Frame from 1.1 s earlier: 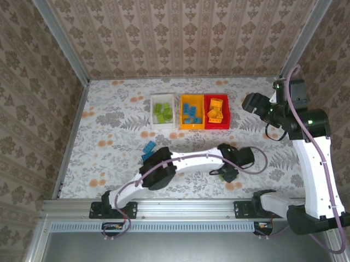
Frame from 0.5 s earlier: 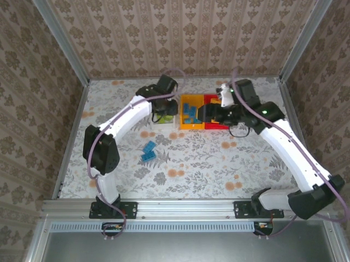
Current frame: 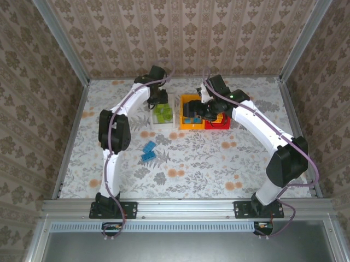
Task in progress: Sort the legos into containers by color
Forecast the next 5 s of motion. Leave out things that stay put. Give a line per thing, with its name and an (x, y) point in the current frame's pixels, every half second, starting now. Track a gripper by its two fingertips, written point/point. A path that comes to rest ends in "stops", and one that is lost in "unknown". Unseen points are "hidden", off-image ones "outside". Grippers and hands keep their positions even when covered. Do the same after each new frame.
blue lego brick: (148, 157) (148, 157) (148, 157) (148, 157) hidden hidden (162, 131) (179, 120) (191, 113) stops
robot's left gripper: (158, 102)/(163, 102) (158, 104)/(166, 103) (136, 105)/(144, 101) (109, 146)/(118, 141) (103, 154)/(112, 149) (101, 156)/(111, 150) (110, 152)/(119, 147) (148, 130)/(160, 129) (172, 113)/(184, 115) (154, 118)/(168, 119) (142, 138)/(156, 139)
robot's right gripper: (184, 115)/(198, 117) (181, 120)/(196, 121) (160, 153)/(174, 143) (151, 165)/(163, 152) (149, 162)/(159, 148) (147, 159)/(154, 149) (155, 159)/(159, 154) (184, 112)/(190, 112) (189, 110)/(197, 111) (185, 107)/(195, 109) (183, 125)/(196, 125)

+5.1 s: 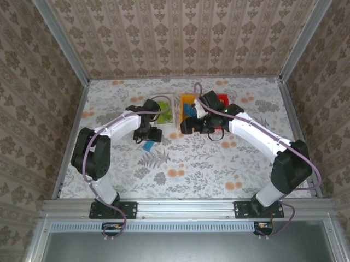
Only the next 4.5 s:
blue lego brick: (149, 144) (149, 145) hidden hidden (187, 108) stops
robot's left gripper: (142, 139)/(156, 141) (144, 145)/(154, 146) (152, 142)/(157, 142) (186, 101)/(191, 101) (187, 103)/(192, 103) (185, 104)/(195, 105) (133, 106)/(154, 101) (98, 138)/(119, 136) (102, 129)/(121, 128) (101, 127)/(120, 125)
robot's right gripper: (183, 130)/(196, 130) (182, 140)/(195, 139) (185, 133)/(197, 133) (211, 103)/(222, 110) (212, 103)/(223, 111) (210, 103)/(222, 111) (239, 102)/(259, 111) (243, 135)/(263, 138) (238, 124)/(257, 126) (238, 121)/(257, 123)

